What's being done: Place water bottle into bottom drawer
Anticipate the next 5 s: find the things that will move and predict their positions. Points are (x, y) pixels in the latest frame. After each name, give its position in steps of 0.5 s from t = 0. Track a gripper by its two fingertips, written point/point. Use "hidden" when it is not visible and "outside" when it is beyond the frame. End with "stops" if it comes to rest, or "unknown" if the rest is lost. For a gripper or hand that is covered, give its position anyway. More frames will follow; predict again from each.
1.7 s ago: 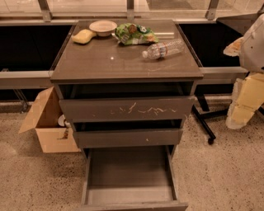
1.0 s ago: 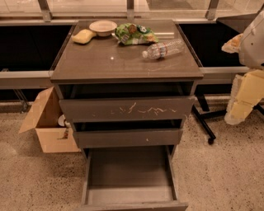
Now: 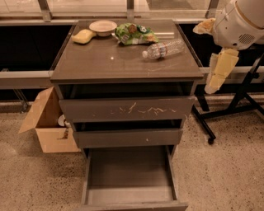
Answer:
robot gripper with yellow fingers: (209, 91)/(194, 30) (205, 87)/(192, 28) (196, 82)/(187, 25) (183, 75)/(180, 23) (171, 68)/(174, 20) (167, 67)/(173, 21) (163, 65)/(173, 21) (160, 64)/(173, 23) (159, 64)/(172, 25) (158, 65)/(170, 27) (155, 66)/(166, 32)

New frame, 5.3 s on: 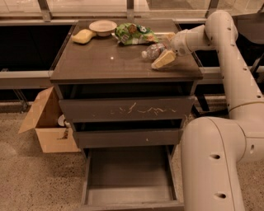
clear plastic water bottle: (163, 49) (161, 50) (158, 49) (155, 45) (149, 41) (150, 43) (151, 46) (151, 52) (147, 61) (143, 72) (138, 84)
robot gripper with yellow fingers: (153, 66)/(163, 36) (152, 59)/(158, 40) (151, 54)/(155, 39) (149, 48)/(151, 35) (144, 43)/(146, 30) (144, 46)/(146, 32) (145, 48)/(146, 35) (144, 54)/(146, 40) (141, 64)/(143, 49) (136, 75)/(138, 61) (132, 86)/(133, 72)

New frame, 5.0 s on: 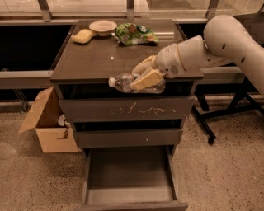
clear plastic water bottle: (138, 84) (137, 102) (136, 122) (136, 136) (139, 152) (142, 167) (141, 175) (144, 177) (150, 182) (154, 185) (156, 185)
robot gripper with yellow fingers: (132, 86)/(133, 72) (129, 105)/(132, 90) (128, 124)/(132, 110) (128, 138)/(132, 124) (130, 152)/(136, 140) (132, 166)/(139, 155) (133, 173)/(139, 164) (135, 174)/(141, 166) (141, 178)/(148, 172) (145, 179)/(150, 174) (147, 179)/(152, 175)

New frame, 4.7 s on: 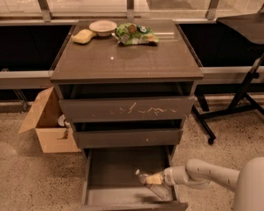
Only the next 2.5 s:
clear plastic water bottle: (155, 186) (156, 184) (158, 183) (152, 185) (146, 186) (143, 187)
robot gripper with yellow fingers: (146, 180)/(151, 175) (147, 178)/(152, 174) (149, 177)/(153, 174) stops

